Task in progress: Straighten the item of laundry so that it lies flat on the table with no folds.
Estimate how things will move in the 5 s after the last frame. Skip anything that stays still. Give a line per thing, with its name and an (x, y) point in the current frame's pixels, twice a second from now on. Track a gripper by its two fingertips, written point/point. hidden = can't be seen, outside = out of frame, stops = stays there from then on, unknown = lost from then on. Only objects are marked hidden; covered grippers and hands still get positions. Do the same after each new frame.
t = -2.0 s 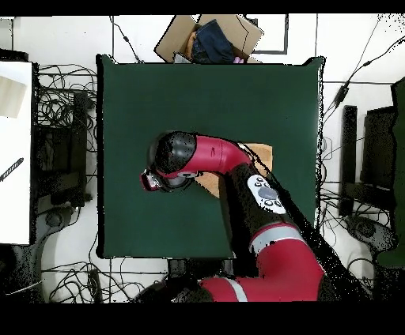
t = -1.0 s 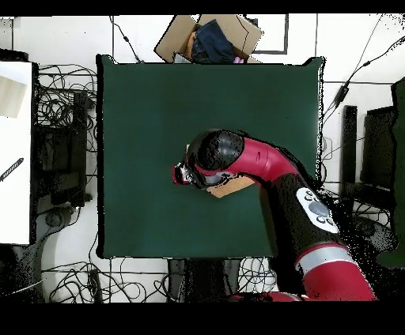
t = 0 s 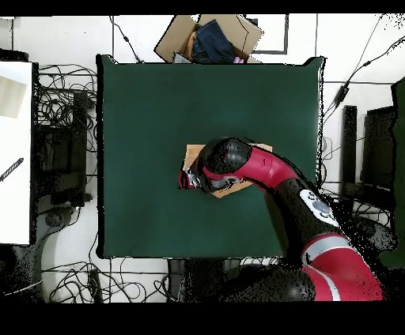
gripper: (182, 188)/(192, 186) (177, 191)/(188, 189) (175, 185)/(186, 183) (171, 175)/(182, 173) (170, 171)/(181, 169) (171, 169)/(181, 167) (170, 162)/(181, 160) (173, 157)/(183, 155) (178, 152)/(188, 150) (181, 148)/(190, 147) (182, 146)/(192, 145)

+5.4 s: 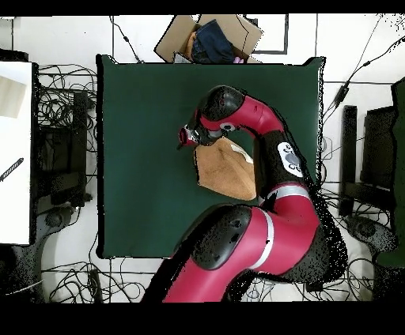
gripper: (181, 149)/(191, 147) (183, 145)/(194, 143) (176, 143)/(187, 140) (165, 139)/(178, 136) (171, 135)/(183, 131) (172, 132)/(184, 129) (173, 130)/(185, 126) (175, 130)/(186, 127) (183, 134)/(194, 131) (193, 133)/(204, 131) (199, 133)/(209, 132)

